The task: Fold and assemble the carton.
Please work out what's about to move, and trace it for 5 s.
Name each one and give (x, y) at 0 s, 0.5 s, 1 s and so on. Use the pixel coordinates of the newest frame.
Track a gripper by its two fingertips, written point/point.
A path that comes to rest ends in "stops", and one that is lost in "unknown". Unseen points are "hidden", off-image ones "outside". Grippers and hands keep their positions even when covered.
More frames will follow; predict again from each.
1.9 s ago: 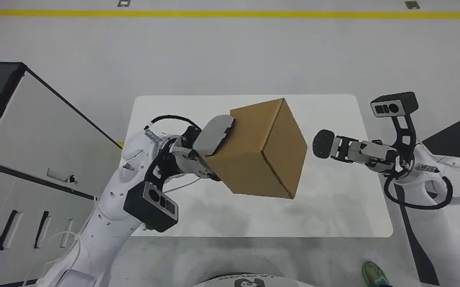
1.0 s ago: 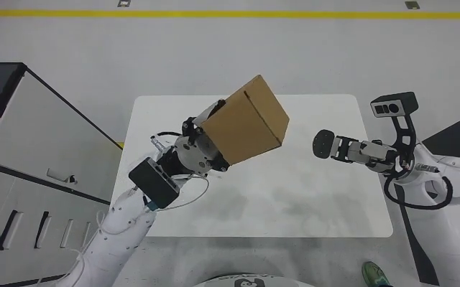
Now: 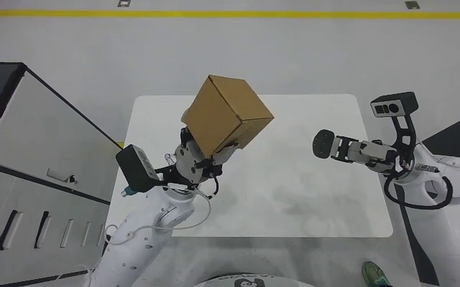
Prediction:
brown cardboard carton: (226, 116) (222, 122) (224, 126) (233, 131) (242, 135) (251, 137) (259, 137) (267, 138) stops
left gripper: (191, 108)/(238, 145) (190, 115)/(228, 153) (193, 121)/(225, 159) (203, 124)/(234, 163) (212, 128)/(242, 166) (220, 129)/(251, 168) (227, 128)/(259, 167) (234, 128)/(268, 167) (236, 128)/(270, 166) (236, 130)/(268, 168) (236, 127)/(269, 175)
right gripper: (314, 143)/(321, 146) (314, 143)/(321, 146) (314, 143)/(320, 146) (314, 143)/(320, 146) (313, 144)/(319, 146) (311, 149)/(312, 137) (308, 157)/(301, 123) (305, 165)/(289, 109) (301, 170)/(284, 107) (294, 170)/(280, 112) (293, 164)/(282, 110)

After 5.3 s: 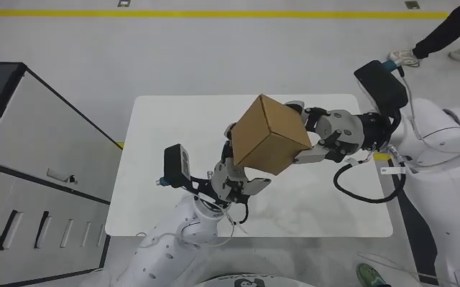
brown cardboard carton: (270, 135) (278, 124) (282, 125) (281, 131) (281, 131) (281, 131) (281, 131) (280, 131) (275, 133) (270, 132) (269, 128)
left gripper: (236, 125)/(271, 180) (231, 117)/(259, 171) (226, 120)/(256, 169) stops
right gripper: (294, 161)/(284, 108) (300, 149)/(295, 101) (302, 151)/(298, 102) (300, 156)/(295, 108) (300, 156)/(295, 108) (300, 156)/(295, 108) (300, 156)/(295, 108) (299, 157)/(295, 108) (293, 158)/(290, 110) (283, 155)/(286, 110) (281, 149)/(285, 107)

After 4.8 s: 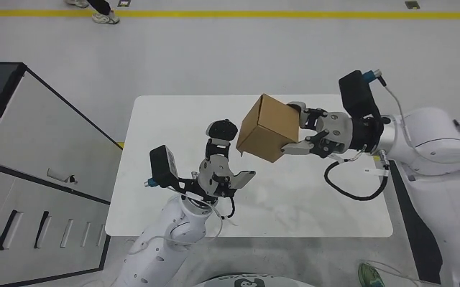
brown cardboard carton: (268, 128) (270, 126) (269, 128) (268, 130) (267, 132) (263, 138) (260, 143) (258, 147) (256, 150) (253, 153) (248, 155)
left gripper: (226, 123)/(256, 172) (226, 123)/(256, 172) (226, 123)/(256, 172) (226, 123)/(256, 172) (226, 123)/(256, 172) (226, 123)/(256, 172) (226, 123)/(256, 172) (220, 120)/(252, 168) (205, 114)/(241, 158) (193, 110)/(232, 150) (193, 110)/(232, 150)
right gripper: (281, 150)/(285, 108) (282, 149)/(286, 106) (279, 150)/(285, 108) (277, 151)/(284, 111) (273, 153)/(282, 114) (268, 157)/(277, 121) (263, 160)/(273, 127) (260, 163)/(270, 131) (258, 165)/(267, 135) (254, 167)/(263, 139) (248, 169)/(258, 143)

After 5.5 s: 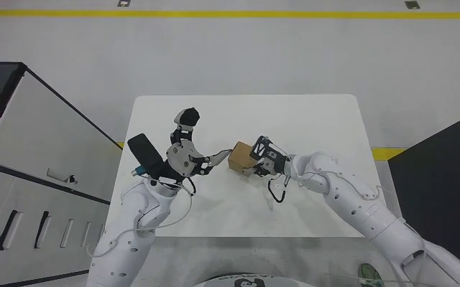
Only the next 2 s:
right gripper: (242, 171)/(253, 147) (240, 173)/(251, 150) (240, 175)/(252, 150) (246, 174)/(260, 147) (264, 169)/(280, 138)

